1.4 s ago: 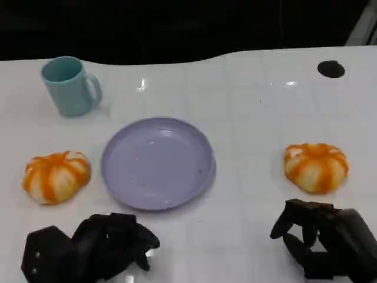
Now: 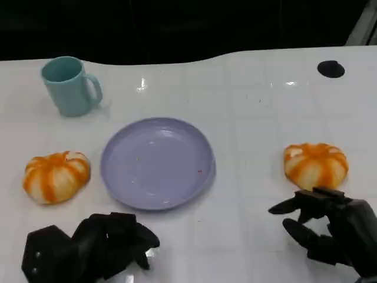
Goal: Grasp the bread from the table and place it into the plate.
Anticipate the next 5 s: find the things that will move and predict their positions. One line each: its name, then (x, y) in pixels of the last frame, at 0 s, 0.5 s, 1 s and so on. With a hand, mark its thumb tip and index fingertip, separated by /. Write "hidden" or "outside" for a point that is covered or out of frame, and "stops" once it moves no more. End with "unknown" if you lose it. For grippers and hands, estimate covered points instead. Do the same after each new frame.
orange-striped bread bun: (316, 167) (316, 167) (316, 167) (316, 167) (316, 167) (316, 169) (313, 168) (290, 156) (247, 156) (203, 156) (177, 164)
right black robot hand: (283, 221)/(269, 211) (291, 208)/(282, 163) (303, 210)/(295, 148) (299, 197)/(286, 134) (303, 196)/(289, 144) (306, 195)/(291, 156) (303, 193)/(291, 167) (281, 184)/(270, 162) (239, 182)/(228, 161) (197, 181)/(186, 161) (176, 180)/(156, 144)

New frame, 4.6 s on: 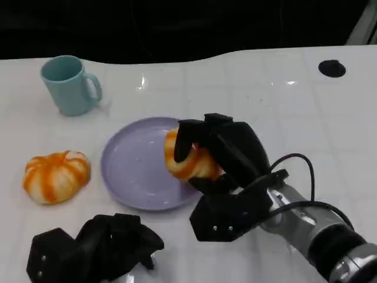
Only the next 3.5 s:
orange-striped bread bun: (194, 156) (173, 166) (169, 168) stops
right black robot hand: (189, 180)/(177, 160) (173, 179)/(151, 140) (182, 187)/(159, 134) (197, 197)/(175, 130) (242, 210)/(224, 179) (280, 223)/(266, 222) (288, 235)/(274, 237) (285, 235)/(272, 236)

